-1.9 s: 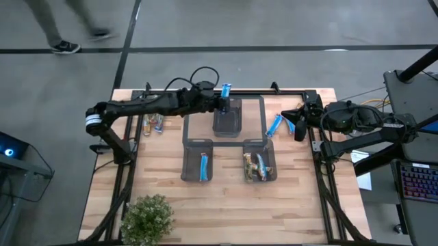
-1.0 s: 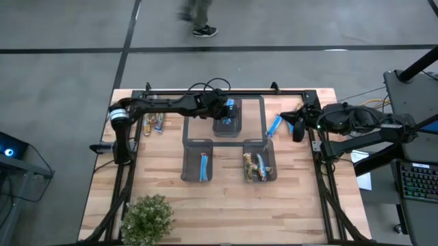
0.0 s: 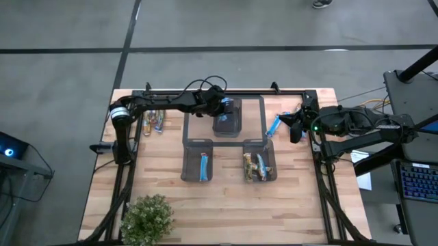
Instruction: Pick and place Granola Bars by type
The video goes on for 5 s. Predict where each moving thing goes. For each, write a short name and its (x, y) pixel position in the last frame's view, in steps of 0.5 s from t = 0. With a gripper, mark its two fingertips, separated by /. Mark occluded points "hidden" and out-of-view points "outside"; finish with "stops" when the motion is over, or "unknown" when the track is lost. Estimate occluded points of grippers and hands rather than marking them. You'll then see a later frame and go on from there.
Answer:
blue granola bar: (224, 110) (223, 111) (222, 111) (222, 111) (220, 117) (219, 118) stops
robot's left gripper: (224, 111)/(226, 111) (222, 112)/(225, 112) (221, 113)/(223, 113) (221, 113)/(223, 113) (220, 114)/(225, 113) (219, 115)/(226, 114) (219, 115)/(226, 114) (222, 116)/(225, 116) (222, 116)/(222, 116) (220, 104)/(220, 104) (216, 96)/(216, 96)

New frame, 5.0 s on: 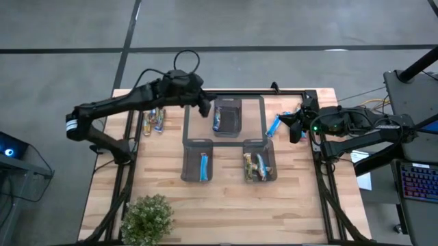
robot's left gripper: (216, 96)/(216, 96) (215, 102)/(215, 102) (209, 101)/(209, 101) (193, 103)/(193, 103) (184, 103)/(184, 103) stops
robot's right gripper: (279, 117)/(279, 117) (278, 115)/(278, 115) (274, 111)/(274, 111) (270, 105)/(270, 105) (268, 101)/(268, 101) (283, 99)/(283, 99) (283, 106)/(291, 107) (275, 107)/(287, 108) (271, 108)/(283, 111) (275, 111)/(286, 113) (271, 124)/(281, 126)

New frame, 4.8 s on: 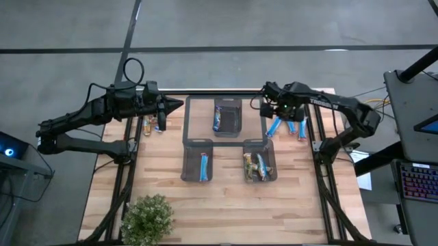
blue granola bar: (274, 126) (274, 126) (274, 126) (274, 126) (276, 126) (278, 127) (278, 125) (277, 119) (271, 110) (258, 101) (244, 98)
robot's right gripper: (271, 119)/(282, 121) (272, 127)/(282, 131) (270, 123)/(279, 128) (270, 124)/(278, 128) (272, 125)/(278, 128) (275, 127)/(278, 129) (276, 126)/(277, 127) (276, 118)/(277, 119) (267, 107)/(268, 108) (256, 92)/(258, 93) (240, 94)/(241, 95)

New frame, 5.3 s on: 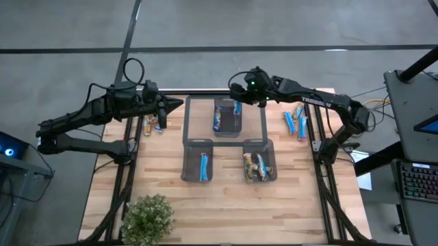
blue granola bar: (237, 102) (233, 112) (232, 117) (232, 118) (232, 116) (233, 117) (234, 117) (234, 117) (234, 117) (232, 120) (232, 120)
robot's right gripper: (234, 99)/(236, 99) (230, 109)/(231, 109) (229, 115)/(230, 116) (229, 115)/(231, 115) (229, 114)/(230, 114) (231, 114)/(232, 115) stops

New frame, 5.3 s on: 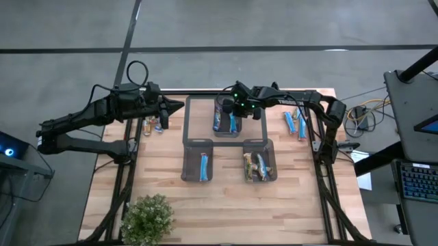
robot's left gripper: (184, 104)/(184, 104) (184, 104)/(184, 104) (184, 104)/(184, 104) (184, 104)/(184, 104) (184, 104)/(184, 104) (184, 102)/(185, 105) (178, 100)/(183, 106) (170, 98)/(178, 102) (162, 103)/(171, 105) (156, 107)/(165, 109) (155, 118)/(163, 120)
robot's right gripper: (233, 115)/(233, 116) (231, 113)/(231, 113) (235, 105)/(235, 105) (248, 107)/(248, 107) (257, 114)/(257, 114) (257, 115)/(257, 115) (258, 115)/(258, 115) (258, 115)/(258, 115) (261, 118)/(261, 118) (262, 119)/(262, 119) (262, 121)/(262, 121)

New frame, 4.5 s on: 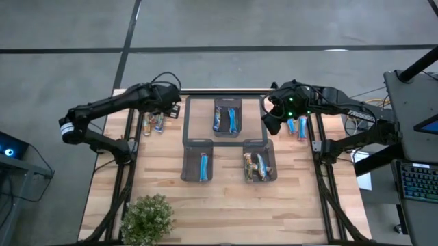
clear-wrapped granola bar: (159, 121) (159, 121) (159, 121) (159, 121) (160, 121) (161, 121) (161, 122) (162, 122) (166, 118) (177, 105) (193, 98)
robot's left gripper: (156, 107)/(165, 109) (155, 118)/(163, 120) (158, 121)/(166, 122) (159, 121)/(166, 122) (159, 121)/(167, 121) (158, 122)/(166, 122) (159, 123)/(165, 123) (161, 124)/(164, 123) (164, 121)/(167, 121) (176, 108)/(179, 108) (192, 102)/(195, 102)

